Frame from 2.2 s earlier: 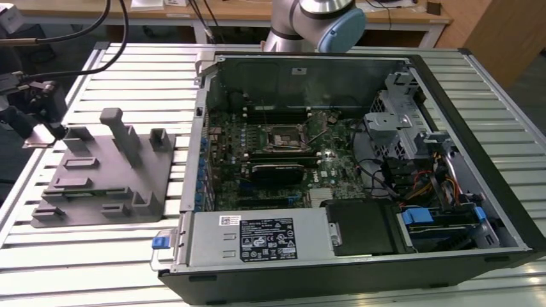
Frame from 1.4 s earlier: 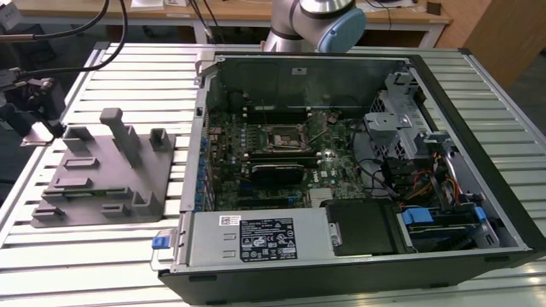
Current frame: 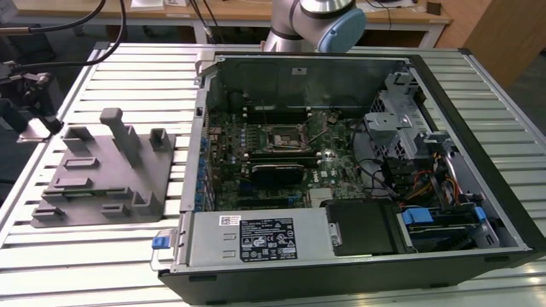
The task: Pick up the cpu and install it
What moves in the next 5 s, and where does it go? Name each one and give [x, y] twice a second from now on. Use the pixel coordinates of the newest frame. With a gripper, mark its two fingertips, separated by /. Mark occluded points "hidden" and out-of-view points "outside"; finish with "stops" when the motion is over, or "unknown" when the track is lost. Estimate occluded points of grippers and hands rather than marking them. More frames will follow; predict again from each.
silver CPU chip: [35, 130] [34, 129] [32, 127] [30, 125] [26, 120] [21, 115] [18, 111] [15, 107] [11, 103] [6, 98] [2, 92]
gripper: [61, 139]/[34, 139] [60, 138]/[33, 138] [59, 136]/[31, 136] [57, 134]/[29, 134] [54, 130]/[25, 130] [50, 126]/[21, 125] [47, 122]/[18, 122] [45, 119]/[15, 118] [42, 115]/[11, 115] [38, 111]/[7, 111] [34, 106]/[3, 106]

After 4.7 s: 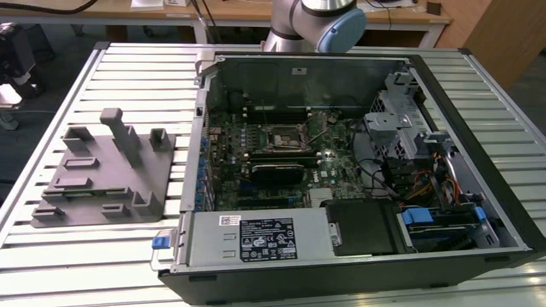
silver CPU chip: [4, 96] [1, 90] [0, 86] [0, 83] [0, 81] [0, 80] [0, 78] [0, 73] stops
gripper: [37, 109]/[5, 109] [32, 104]/[1, 103] [28, 99]/outside [25, 94]/outside [24, 94]/outside [26, 93]/outside [28, 92]/outside [24, 86]/outside [23, 85]/outside [24, 85]/outside [29, 85]/outside

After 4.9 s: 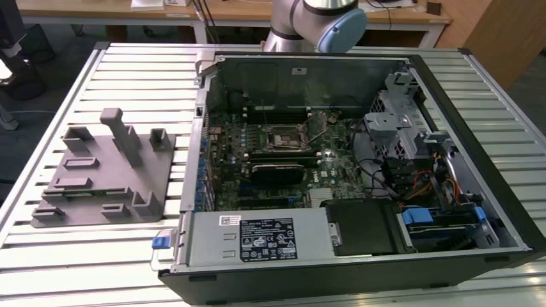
silver CPU chip: [0, 72] [3, 72] [7, 72] [13, 72] [17, 72] [20, 72] [23, 72] [26, 72] [29, 72] stops
gripper: [28, 85]/outside [33, 85]/outside [38, 85]/[4, 85] [43, 85]/[9, 84] [47, 85]/[14, 84] [51, 85]/[17, 84] [54, 85]/[21, 84] [57, 85]/[24, 84] [59, 85]/[26, 84] stops

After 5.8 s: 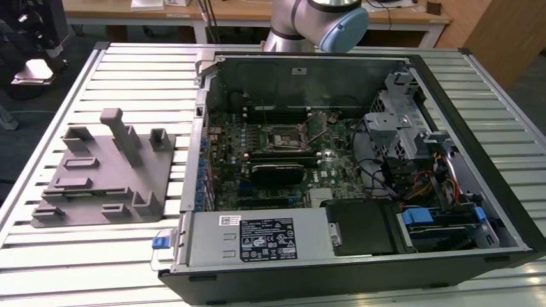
silver CPU chip: [35, 72] [37, 72] [38, 72] [40, 72] [44, 72] [51, 72] [55, 72] [60, 72] [65, 72] [71, 72] [76, 72]
gripper: [65, 85]/[32, 84] [66, 85]/[33, 84] [67, 85]/[34, 84] [68, 85]/[35, 84] [72, 85]/[39, 84] [79, 84]/[46, 84] [84, 84]/[51, 84] [89, 84]/[55, 84] [93, 84]/[60, 84] [97, 84]/[64, 84] [102, 84]/[69, 84]

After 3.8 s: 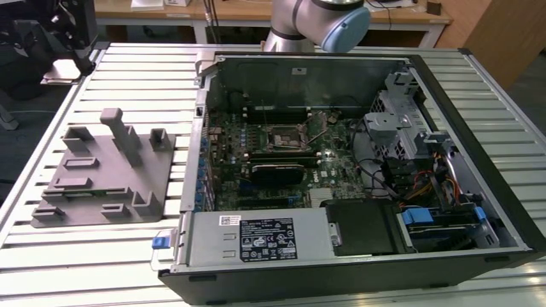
silver CPU chip: [63, 72] [69, 72] [74, 72] [80, 72] [85, 72] [89, 71] [93, 71] [97, 71] [101, 71] [106, 71] [113, 71]
gripper: [91, 84]/[58, 84] [95, 84]/[62, 84] [100, 84]/[67, 84] [105, 84]/[72, 84] [110, 84]/[77, 83] [115, 84]/[82, 83] [118, 84]/[85, 83] [121, 84]/[88, 83] [125, 84]/[92, 83] [128, 84]/[96, 83] [134, 84]/[101, 83]

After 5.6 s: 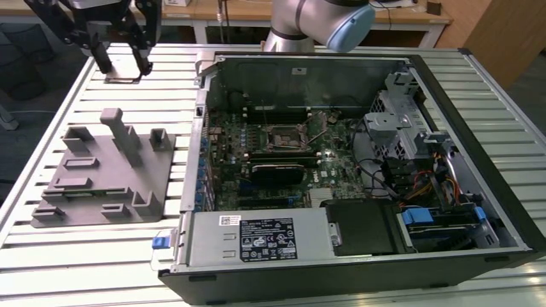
silver CPU chip: [125, 71] [143, 71] [160, 70] [176, 70] [191, 70] [205, 70] [220, 70] [238, 72] [254, 73] [269, 74] [277, 75]
gripper: [145, 83]/[113, 83] [162, 82]/[130, 81] [178, 81]/[146, 81] [193, 81]/[162, 81] [209, 81]/[178, 81] [223, 81]/[193, 81] [237, 81]/[208, 81] [251, 81]/[223, 81] [266, 82]/[238, 82] [281, 84]/[253, 83] [294, 84]/[266, 84]

